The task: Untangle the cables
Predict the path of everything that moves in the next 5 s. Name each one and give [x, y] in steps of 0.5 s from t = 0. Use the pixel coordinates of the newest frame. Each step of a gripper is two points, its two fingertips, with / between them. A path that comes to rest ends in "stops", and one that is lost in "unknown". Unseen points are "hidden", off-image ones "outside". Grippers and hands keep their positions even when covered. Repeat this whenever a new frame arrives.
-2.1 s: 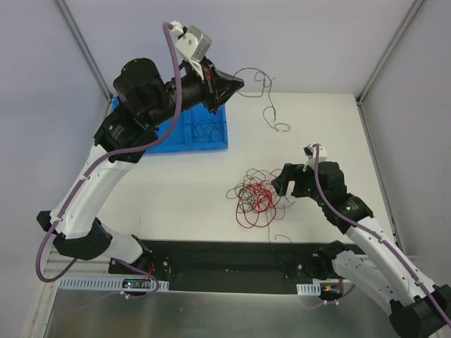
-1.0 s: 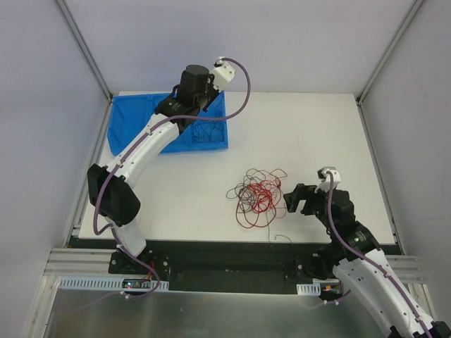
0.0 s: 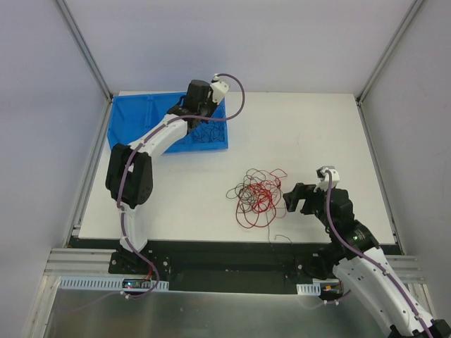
thin black cable: [271, 212] [271, 212] [272, 212] [277, 212] [300, 167] [339, 122] [348, 124] [319, 144] [293, 163] [294, 163] [295, 160]
thin red cable: [271, 187] [271, 187] [271, 187] [274, 187] [302, 153] [354, 132] [363, 152] [324, 164] [288, 174] stops
robot's left gripper: [206, 110]/[207, 111] [190, 109]/[209, 113] [228, 154]/[239, 159] [251, 174]/[265, 185] [259, 183]/[268, 188] [256, 177]/[261, 179] [257, 167]/[268, 176] [267, 150]/[271, 164] [276, 161]/[277, 165] [275, 168]/[280, 175] [280, 172]/[283, 176]
robot's right gripper: [284, 195]/[306, 193] [281, 198]/[303, 197] [274, 204]/[294, 209] [290, 201]/[290, 201] [308, 138]/[308, 138] [392, 65]/[392, 65] [361, 87]/[361, 87] [308, 125]/[308, 125] [300, 132]/[300, 132] stops

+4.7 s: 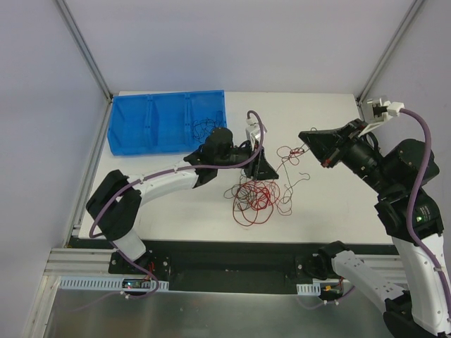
thin black cable: [296, 163] [295, 157] [320, 119] [327, 116] [295, 137] [267, 153] [263, 154] [265, 159] [240, 132] [220, 112] [212, 107]
thin red cable: [288, 176] [287, 173] [277, 185] [271, 193] stops
robot's left gripper: [276, 172]/[279, 176] [282, 175]/[282, 175] [249, 193]/[250, 194] [246, 186]/[253, 190] [236, 158]/[246, 177] [257, 169]/[263, 186] [265, 160]/[269, 169] [264, 163]/[265, 163] [229, 115]/[229, 116] [212, 94]/[213, 94] [208, 90]/[209, 90]
robot's right gripper: [300, 132]/[300, 132] [299, 127]/[299, 127] [349, 59]/[349, 59] [336, 78]/[336, 78] [297, 127]/[297, 127] [279, 135]/[279, 135] [277, 137]/[277, 137] [278, 146]/[284, 146] [298, 183]/[320, 182] [303, 188]/[326, 189] [302, 188]/[324, 188]

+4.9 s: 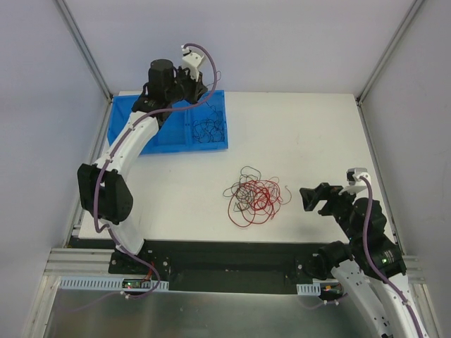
thin black cable: [212, 106] [211, 115] [210, 118] stops
thin red cable: [264, 196] [264, 196] [264, 196] [264, 196] [264, 196] [264, 196] [266, 192] [269, 173] [275, 141] [272, 134] [235, 143]
robot's left gripper: [207, 88]/[208, 88] [211, 102]/[212, 102] [205, 109]/[205, 109] [197, 110]/[208, 110] [222, 129]/[230, 132] [245, 163]/[252, 167] [246, 173]/[255, 175] [250, 181]/[260, 183] [247, 184]/[256, 185] [231, 142]/[242, 152] [161, 115]/[185, 121]
robot's right gripper: [302, 188]/[325, 188] [302, 188]/[325, 188] [302, 188]/[325, 188] [297, 190]/[319, 189] [271, 196]/[288, 198] [277, 193]/[285, 195] [277, 186]/[277, 186] [269, 162]/[269, 162] [305, 102]/[305, 102] [292, 111]/[292, 111] [240, 121]/[240, 121]

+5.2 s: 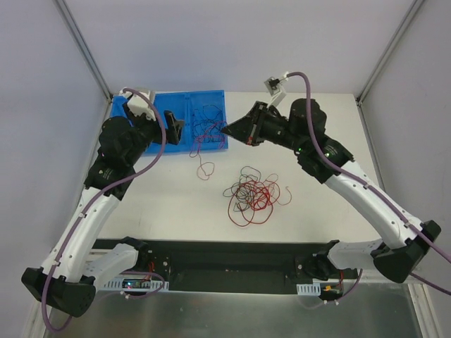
thin red cable: [207, 146] [228, 158] [231, 161] [235, 162] [232, 156] [228, 150] [199, 129] [168, 105] [168, 111] [172, 127] hidden
robot's left gripper: [158, 114]/[184, 120] [206, 126]/[215, 149] [224, 135]/[224, 157] [233, 147]/[231, 164] [236, 155]/[235, 160] [225, 140]/[226, 141] [188, 114]/[189, 114] [157, 87]/[158, 87] [167, 96]/[168, 96] [159, 113]/[170, 108] [209, 143]/[219, 142]
robot's right gripper: [223, 129]/[223, 129] [235, 139]/[235, 139] [245, 146]/[245, 146] [245, 146]/[245, 146] [247, 146]/[247, 146] [263, 160]/[282, 157] [274, 203]/[294, 200] [281, 206]/[300, 201] [281, 206]/[300, 201] [281, 204]/[301, 200] [268, 199]/[289, 199]

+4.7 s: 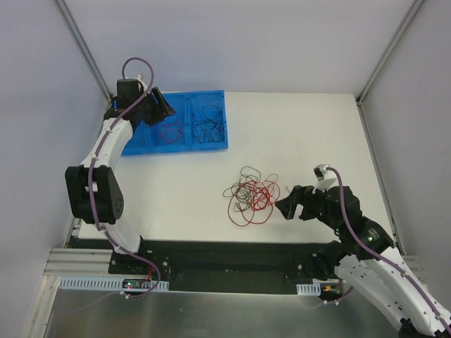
thin red cable: [268, 192] [268, 192] [267, 193] [265, 194] [264, 194] [264, 194] [264, 194] [264, 195] [261, 197] stops
thick red cable: [252, 204] [252, 204] [255, 201] [258, 197] [261, 194] [263, 190] [269, 180] [266, 171] [288, 137] [320, 133] [313, 142]
robot's left gripper: [166, 118]/[176, 112] [219, 152]/[228, 153] [226, 152]/[235, 154] [236, 157]/[246, 163] [250, 173]/[256, 185] [237, 155]/[245, 174] [242, 163]/[245, 189] [259, 185]/[258, 200] [259, 188]/[262, 198] [257, 184]/[260, 193] [237, 146]/[243, 162]
robot's right gripper: [276, 203]/[296, 199] [265, 194]/[284, 196] [248, 207]/[252, 208] [254, 183]/[254, 183] [250, 181]/[250, 181] [262, 175]/[262, 175] [273, 158]/[273, 158] [263, 150]/[263, 150] [301, 91]/[301, 91] [386, 53]/[386, 53] [321, 100]/[321, 100]

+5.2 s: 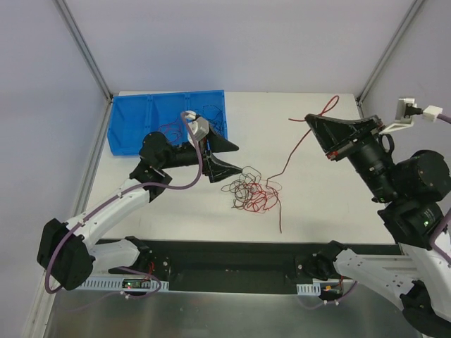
thick red cable: [296, 151] [271, 160] [271, 170] [279, 183] [285, 196] [275, 193] [264, 191] [257, 188] [251, 186] [257, 181] [272, 178]
robot's left gripper: [239, 147]/[242, 168] [253, 169]/[251, 191] [258, 189]/[257, 191] [257, 188]/[257, 189] [258, 189]/[258, 190] [258, 189]/[258, 189] [259, 192]/[259, 193] [255, 179]/[255, 180] [255, 168]/[255, 168] [249, 159]/[252, 165] [246, 157]/[252, 181]
robot's right gripper: [307, 114]/[307, 114] [268, 134]/[268, 134] [271, 139]/[271, 139] [277, 184]/[295, 184] [309, 170]/[335, 169] [280, 185]/[300, 173] [251, 190]/[263, 174] [247, 195]/[258, 178] [235, 183]/[247, 173] [244, 173]/[244, 173] [272, 160]/[272, 160]

